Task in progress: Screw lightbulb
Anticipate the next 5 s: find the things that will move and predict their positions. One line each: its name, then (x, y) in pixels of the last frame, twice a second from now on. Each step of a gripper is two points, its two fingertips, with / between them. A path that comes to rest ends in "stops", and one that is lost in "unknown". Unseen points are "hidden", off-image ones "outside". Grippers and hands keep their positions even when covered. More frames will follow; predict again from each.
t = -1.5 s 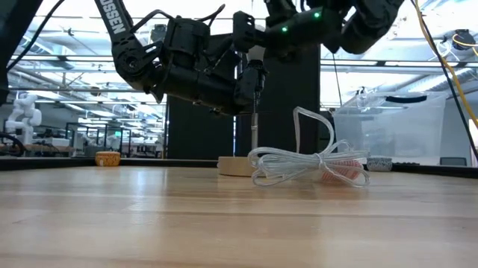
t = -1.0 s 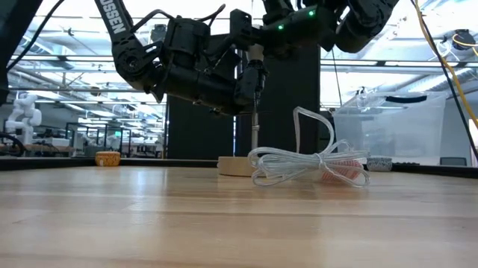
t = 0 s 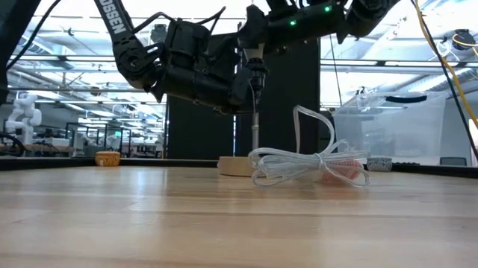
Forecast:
white lightbulb: (254, 40) (256, 33) (259, 25) (262, 21) (264, 22) (261, 34) (257, 40) stops
robot's left gripper: (269, 119)/(270, 119) (276, 115)/(276, 114) (277, 110)/(276, 109) (276, 110)/(276, 109) (276, 114)/(276, 113) (270, 119)/(271, 119) (264, 120)/(265, 120) (263, 120)/(265, 119) (263, 120)/(265, 120) (265, 121)/(266, 120) (270, 120)/(271, 119)
robot's right gripper: (227, 41)/(237, 45) (232, 29)/(231, 37) (239, 15)/(231, 31) outside/(237, 12) outside outside/(274, 6) (272, 9)/(287, 30) (242, 26)/(266, 40) (237, 41)/(253, 49) (234, 43)/(246, 50) (237, 42)/(244, 48)

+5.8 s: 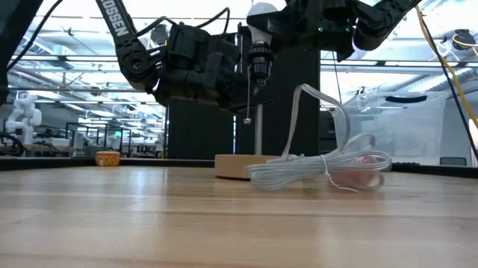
robot's left gripper: (275, 110)/(274, 109) (275, 111)/(274, 110) (277, 113)/(277, 112) (278, 115)/(277, 114) (278, 118)/(279, 117) (276, 120)/(276, 120) (276, 120)/(276, 120) (276, 120)/(277, 119) (276, 120)/(277, 119) stops
robot's right gripper: (248, 15)/(241, 24) (251, 0)/(241, 10) outside/(235, 7) outside outside outside/(280, 16) (246, 24)/(270, 36) (241, 34)/(263, 44) (241, 34)/(257, 40) (233, 35)/(248, 40) (229, 35)/(234, 40)

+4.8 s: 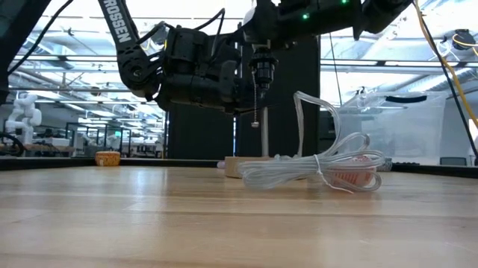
white lightbulb: (260, 28) (259, 27) (265, 20) (262, 21) (264, 21) (265, 23) (266, 27) (266, 28) stops
robot's right gripper: (231, 37)/(241, 41) (234, 32)/(232, 39) (255, 20)/(244, 30) (251, 14)/(240, 27) outside outside (291, 12)/(286, 24) (295, 28)/(301, 45) (280, 14)/(287, 34) (251, 21)/(267, 37) (249, 29)/(264, 41)

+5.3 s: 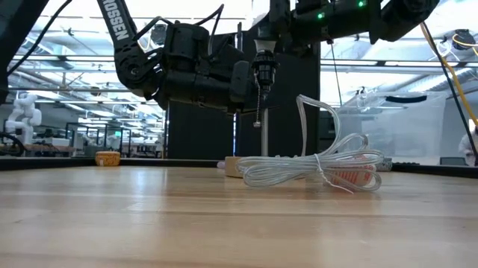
robot's right gripper: (248, 34)/(261, 44) (243, 33)/(252, 43) (242, 33)/(246, 44) (248, 30)/(244, 41) (252, 31)/(246, 42) (266, 30)/(253, 43) (261, 20)/(247, 34) (266, 0)/(251, 20) (287, 5)/(282, 22) (287, 19)/(289, 34) (262, 23)/(275, 36)

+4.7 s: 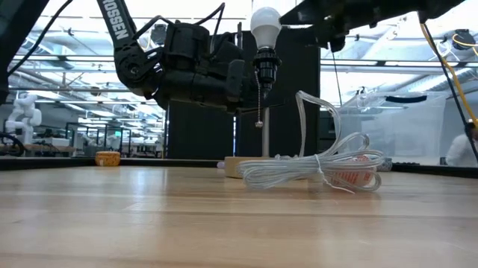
white lightbulb: (266, 28) (265, 28) (266, 28) (263, 28) (262, 28) (266, 25) (271, 29) (281, 43) (299, 68) (320, 99) (342, 130)
robot's left gripper: (277, 120)/(278, 120) (277, 120)/(278, 120) (277, 120)/(278, 120) (278, 120)/(278, 120) (280, 118)/(280, 117) (280, 116)/(280, 115) (279, 115)/(279, 114) (280, 114)/(280, 113) (274, 131)/(275, 124) (254, 95)/(252, 85) (188, 85)/(187, 78)
robot's right gripper: (281, 21)/(288, 38) (251, 21)/(267, 35) (244, 30)/(262, 40) (244, 30)/(255, 37) (245, 28)/(249, 36) (253, 20)/(247, 27) (253, 5)/(249, 11) (263, 44)/(265, 47) (283, 73)/(283, 78) (305, 102)/(304, 107) (330, 140)/(330, 147)

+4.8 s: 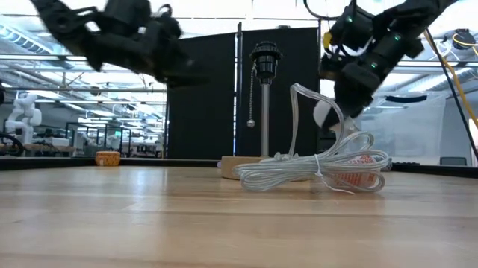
white lightbulb: (334, 119) (354, 147) (363, 167) (363, 167) (362, 167) (360, 166) stops
robot's left gripper: (215, 80)/(213, 71) (164, 86)/(164, 85) (160, 81)/(160, 81) (155, 74)/(155, 74) (145, 68)/(145, 68) (138, 71)/(138, 71) (131, 72)/(131, 72) (131, 70)/(131, 70) (131, 70)/(131, 70) (132, 71)/(132, 71) (133, 74)/(133, 74)
robot's right gripper: (321, 127)/(320, 132) (338, 153)/(340, 162) (340, 158)/(343, 167) (341, 171)/(344, 178) (335, 165)/(338, 175) (323, 128)/(323, 139) (337, 81)/(335, 86) (356, 59)/(356, 59) (370, 62)/(370, 62) (370, 70)/(370, 70) (370, 71)/(370, 71)

